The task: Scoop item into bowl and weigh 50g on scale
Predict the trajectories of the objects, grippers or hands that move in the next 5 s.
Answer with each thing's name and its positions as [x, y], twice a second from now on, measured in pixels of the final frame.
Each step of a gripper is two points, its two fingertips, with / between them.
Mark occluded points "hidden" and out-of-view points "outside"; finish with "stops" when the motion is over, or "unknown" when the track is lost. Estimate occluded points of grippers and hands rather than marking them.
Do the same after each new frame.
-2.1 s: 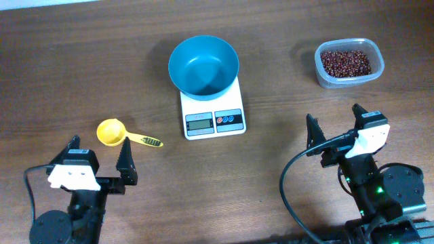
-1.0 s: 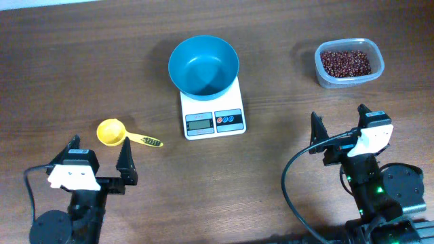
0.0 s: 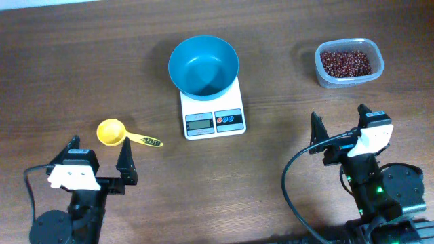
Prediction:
robot's left gripper: [78, 138]/[126, 138] [78, 138]/[126, 138] [78, 138]/[126, 138] [78, 138]/[126, 138] [78, 138]/[126, 138] [78, 138]/[126, 138] [78, 137]/[126, 138] [65, 141]/[122, 147] [98, 133]/[147, 150] [101, 138]/[148, 153] [58, 163]/[107, 142]

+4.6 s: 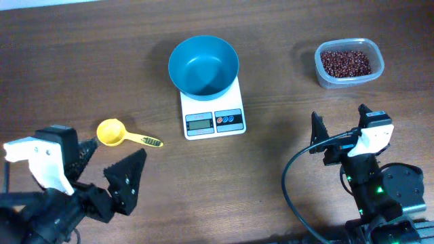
yellow measuring scoop: [125, 135] [125, 135] [125, 135] [125, 135] [125, 135] [125, 135] [126, 136] [127, 142] [132, 147] [135, 150] [137, 154]
robot's left gripper: [96, 142]/[142, 150] [58, 163]/[107, 140] [64, 167]/[106, 135] [62, 181]/[98, 141] [75, 171]/[103, 135] [94, 159]/[117, 132] [109, 142]/[110, 142] [104, 150]/[104, 150] [115, 156]/[115, 156] [132, 171]/[132, 171] [119, 169]/[119, 169]

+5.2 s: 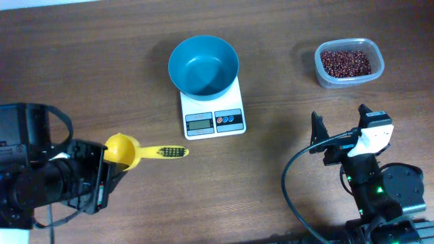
yellow measuring scoop: [140, 151] [145, 144] [179, 134] [187, 142] [187, 146] [194, 152] [206, 157] [208, 155] stops
robot's left gripper: [127, 168]/[127, 168] [133, 162]/[133, 162] [166, 150]/[166, 149] [171, 157]/[171, 157] [169, 159]/[169, 159] [181, 166]/[181, 166] [190, 170]/[190, 170] [192, 168]/[192, 168] [194, 171]/[194, 171] [194, 171]/[194, 171] [169, 172]/[178, 139]
robot's right gripper: [315, 114]/[359, 107] [282, 137]/[307, 120] [270, 184]/[265, 181] [269, 174]/[270, 162] [258, 123]/[263, 126] [210, 152]/[226, 148] [213, 154]/[222, 153] [214, 157]/[219, 156] [214, 156]/[216, 156] [215, 156]/[215, 156] [217, 158]/[218, 158]

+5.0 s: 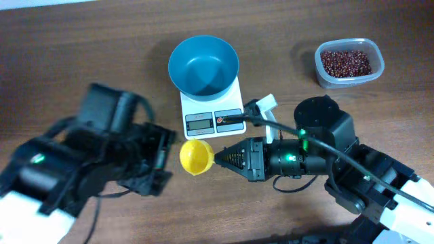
yellow measuring scoop: [210, 157] [241, 155] [324, 170] [332, 158] [343, 144] [354, 133] [361, 129] [367, 127] [368, 126] [367, 126] [363, 127]
robot's left gripper: [169, 172]/[178, 139] [128, 192]/[159, 155] [141, 160]/[162, 144] [200, 148]/[200, 148] [199, 120]/[199, 120] [217, 115]/[217, 115] [219, 119]/[219, 119] [221, 114]/[221, 114] [219, 117]/[219, 117] [216, 118]/[216, 118] [116, 83]/[116, 83]
robot's right gripper: [217, 158]/[218, 158] [249, 155]/[249, 155] [332, 176]/[332, 176] [329, 175]/[329, 175] [357, 142]/[357, 142] [359, 142]/[359, 142] [370, 135]/[370, 135] [372, 134]/[372, 134] [372, 134]/[373, 134] [373, 133]/[373, 133] [366, 132]/[366, 132]

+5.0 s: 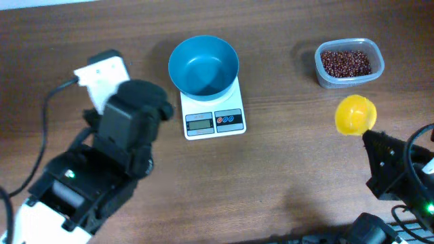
yellow measuring scoop: [363, 127] [417, 100] [420, 99] [423, 98] [423, 98] [424, 98] [427, 98] [419, 100] [366, 85] [353, 75] [366, 69]
robot's left gripper: [116, 83]/[116, 83] [190, 136]/[190, 136] [213, 123]/[213, 123] [219, 115]/[219, 115] [221, 114]/[221, 114] [222, 116]/[222, 116] [208, 95]/[208, 95] [87, 75]/[90, 74] [82, 76]/[83, 75] [106, 72]/[114, 72] [67, 88]/[123, 89]
robot's right gripper: [366, 132]/[366, 132] [415, 109]/[416, 109] [419, 108]/[419, 108] [422, 108]/[422, 108] [422, 108]/[423, 108] [422, 108]/[423, 108] [423, 108]/[423, 108] [414, 109]/[415, 109] [352, 91]/[352, 91] [351, 99]/[352, 99] [370, 108]/[370, 108]

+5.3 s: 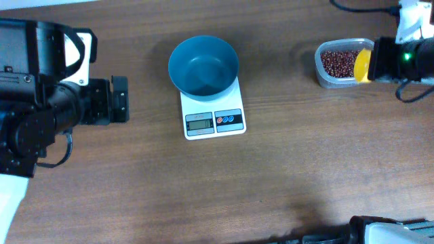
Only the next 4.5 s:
yellow measuring scoop: [374, 65] [370, 64] [365, 62] [362, 60] [361, 57] [359, 56] [359, 54] [358, 52] [354, 49] [307, 49]
robot's left gripper: [67, 90]/[123, 90] [58, 94]/[115, 92] [58, 97]/[115, 95] [46, 97]/[105, 93] [50, 91]/[101, 80] [90, 101]/[136, 122] [126, 111]/[160, 150] stops
robot's right gripper: [374, 63]/[374, 63] [362, 61]/[363, 61] [355, 61]/[355, 62] [371, 55]/[371, 55] [367, 55]/[367, 55] [366, 54]/[366, 55] [366, 55]/[366, 55] [364, 54]/[364, 54] [364, 49]/[364, 49] [317, 46]/[317, 46]

